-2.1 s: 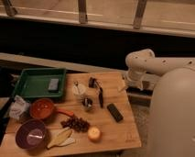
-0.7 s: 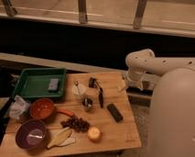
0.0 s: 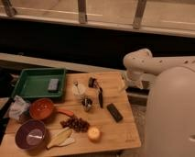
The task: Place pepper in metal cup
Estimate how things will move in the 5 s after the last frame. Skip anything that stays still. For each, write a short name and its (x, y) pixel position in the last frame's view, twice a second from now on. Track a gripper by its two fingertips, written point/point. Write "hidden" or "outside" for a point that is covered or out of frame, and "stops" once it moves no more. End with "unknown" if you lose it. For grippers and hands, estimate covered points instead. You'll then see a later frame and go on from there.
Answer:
robot's right gripper: (121, 91)/(141, 88) (110, 85)/(129, 79) (95, 89)/(113, 79) (84, 99)/(99, 84) (78, 101)/(91, 86) (74, 104)/(86, 89) (74, 105)/(86, 90) (65, 109)/(75, 94) (61, 113)/(69, 96) (60, 115)/(67, 99) (60, 116)/(67, 99)

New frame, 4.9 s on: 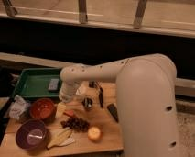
robot's right gripper: (60, 116)/(67, 99) (59, 117)/(66, 101) (59, 117)/(66, 101) (59, 117)/(67, 101) (60, 116)/(68, 100) (60, 117)/(68, 101) (62, 117)/(70, 101) (62, 116)/(71, 101) (65, 112)/(69, 105) (65, 110)/(68, 106) (65, 110)/(68, 105)

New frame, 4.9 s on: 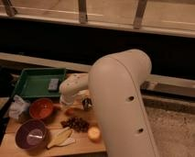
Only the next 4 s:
red pepper: (64, 110) (63, 107) (64, 102) (72, 97) (81, 100) (86, 101) (86, 102) (85, 103) (84, 103)
blue cup: (23, 113) (19, 109) (16, 116) (20, 122) stops
crumpled white cloth: (19, 107) (12, 108) (5, 115) hidden hidden hidden hidden hidden hidden
robot's right gripper: (65, 110)/(68, 105) (64, 108)/(66, 103) (65, 103)/(68, 98) (73, 99)/(76, 94) (83, 100)/(87, 96) (88, 102)/(92, 98) (85, 106)/(93, 96) (84, 105)/(91, 95) (84, 103)/(92, 94)

